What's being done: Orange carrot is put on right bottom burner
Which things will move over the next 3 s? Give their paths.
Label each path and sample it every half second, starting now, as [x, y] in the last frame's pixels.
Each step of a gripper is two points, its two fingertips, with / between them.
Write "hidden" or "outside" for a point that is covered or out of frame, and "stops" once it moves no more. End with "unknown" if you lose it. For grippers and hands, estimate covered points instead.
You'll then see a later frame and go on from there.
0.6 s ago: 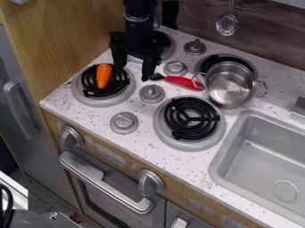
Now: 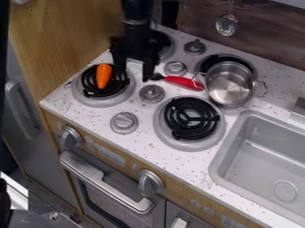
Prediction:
orange carrot: [103, 75] [103, 75] [103, 75] [100, 76] [125, 92] [156, 111] [175, 123]
black robot gripper: [120, 74]/[145, 80] [93, 64]/[120, 68] [86, 84]/[111, 86] [90, 88]/[108, 89] [115, 102]/[131, 106] [145, 118]/[161, 126] [163, 128]/[179, 138]

